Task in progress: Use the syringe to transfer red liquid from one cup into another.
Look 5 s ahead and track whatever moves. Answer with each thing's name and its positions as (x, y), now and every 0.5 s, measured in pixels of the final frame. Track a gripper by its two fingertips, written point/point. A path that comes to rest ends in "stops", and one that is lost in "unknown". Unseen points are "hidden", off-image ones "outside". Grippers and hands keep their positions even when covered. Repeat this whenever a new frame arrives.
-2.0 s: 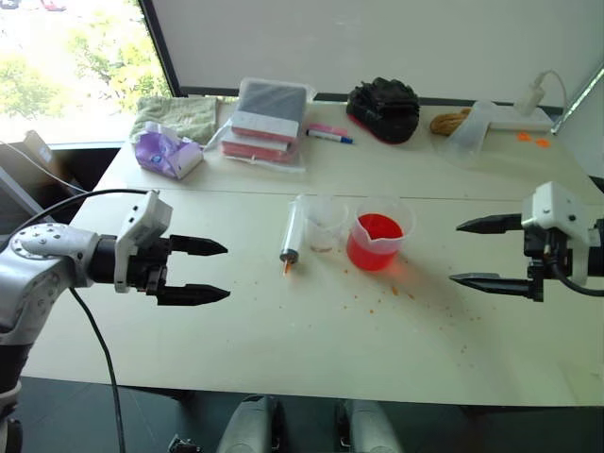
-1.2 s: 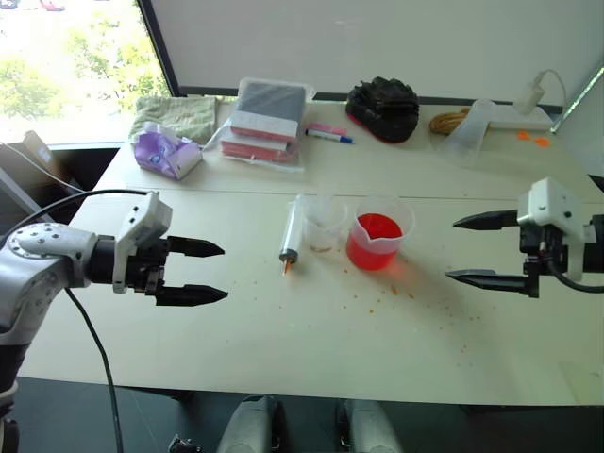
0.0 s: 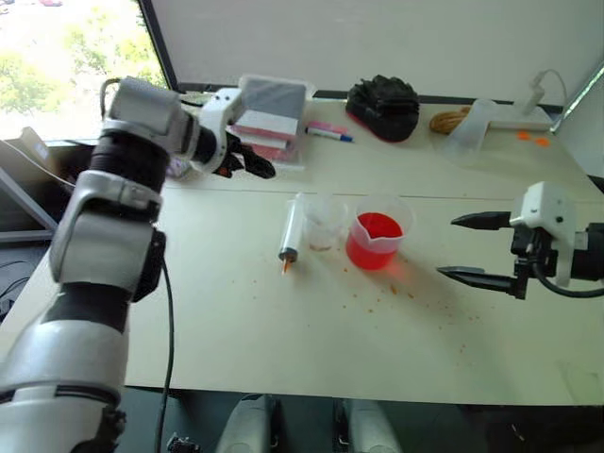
clear syringe with orange tip: (293, 229) (293, 229) (293, 229) (289, 229) (275, 228) (256, 213) (269, 131) (281, 49) (399, 119) (412, 168) (400, 187)
left gripper: (275, 176)/(253, 158) (290, 193)/(257, 181) (300, 207)/(262, 199) (301, 222)/(261, 218) (288, 229)/(249, 225) (278, 217)/(241, 213) (288, 141)/(260, 139) (298, 64)/(278, 64) (421, 129)/(395, 118) (428, 182)/(406, 163) (416, 198)/(397, 180)
right gripper: (437, 269)/(450, 223) (441, 267)/(458, 220) (441, 268)/(458, 221) (441, 270)/(458, 224) (441, 268)/(459, 221) (441, 264)/(459, 216) (441, 262)/(463, 216) (442, 260)/(467, 215) (448, 233)/(487, 198) (456, 177)/(502, 155) (429, 156)/(471, 146)

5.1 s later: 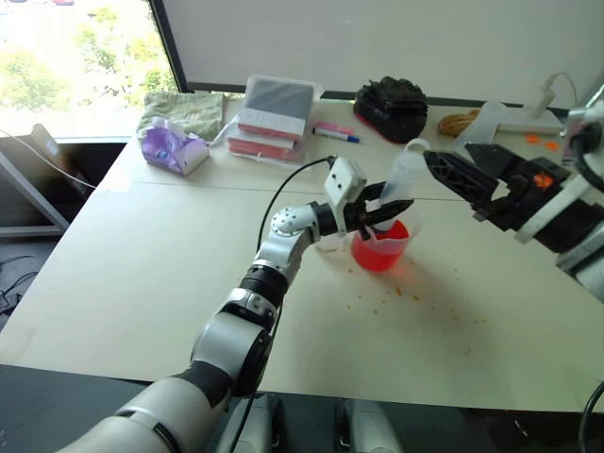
clear syringe with orange tip: (398, 191) (399, 193) (395, 193) (393, 191) (389, 190) (390, 187) (392, 182) (395, 180) (401, 186) (405, 189) (411, 171)
left gripper: (414, 201)/(395, 183) (416, 203)/(397, 185) (412, 203)/(393, 185) (410, 201)/(391, 183) (407, 201)/(388, 183) (406, 201)/(386, 183) (406, 201)/(386, 183) (407, 202)/(387, 184) (413, 208)/(393, 190) (416, 211)/(396, 192) (425, 193)/(402, 175)
right gripper: (424, 152)/(465, 144) (415, 152)/(460, 156) (413, 150)/(429, 152) (409, 148)/(422, 148) (405, 146)/(419, 145) (405, 140)/(418, 138) (410, 130)/(422, 127) (414, 125)/(426, 122) (423, 133)/(434, 130) (444, 139)/(459, 135) (460, 149)/(483, 143)

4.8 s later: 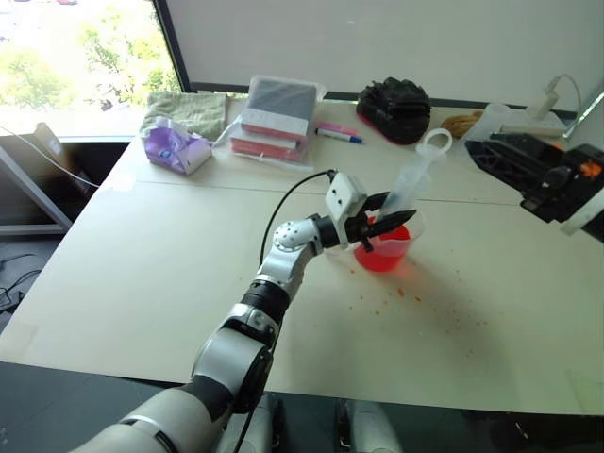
clear syringe with orange tip: (406, 189) (420, 144) (369, 102) (346, 135) (358, 153) (353, 160) (351, 165) (350, 171) (348, 177) (347, 179) (342, 177)
left gripper: (417, 210)/(396, 192) (437, 166)/(410, 149) (387, 125)/(358, 109) (363, 152)/(339, 143) (372, 170)/(346, 158) (367, 175)/(343, 163) (365, 180)/(342, 167) (365, 184)/(341, 171) (364, 188)/(341, 174) (363, 188)/(340, 174) (359, 183)/(336, 170)
right gripper: (465, 143)/(489, 137) (452, 158)/(475, 151) (444, 158)/(468, 151) (418, 122)/(441, 113) (377, 86)/(391, 80) (368, 97)/(380, 93) (363, 107)/(373, 103) (361, 119)/(371, 115) (360, 133)/(370, 129) (358, 138)/(368, 135) (345, 147)/(361, 142)

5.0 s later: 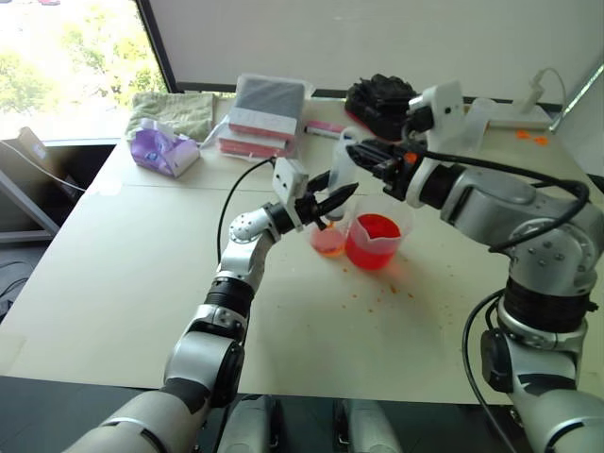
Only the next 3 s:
clear syringe with orange tip: (342, 177) (346, 161) (334, 132) (300, 141) (277, 204) (282, 239) (284, 241)
left gripper: (359, 183)/(336, 170) (362, 168)/(338, 156) (353, 136)/(327, 129) (317, 138)/(294, 134) (293, 199)/(275, 193) (294, 231)/(269, 216) (294, 229)/(263, 210)
right gripper: (345, 147)/(361, 142) (364, 150)/(386, 135) (380, 169)/(403, 145) (376, 210)/(391, 178) (369, 236)/(377, 199) (369, 246)/(373, 206) (369, 250)/(372, 209)

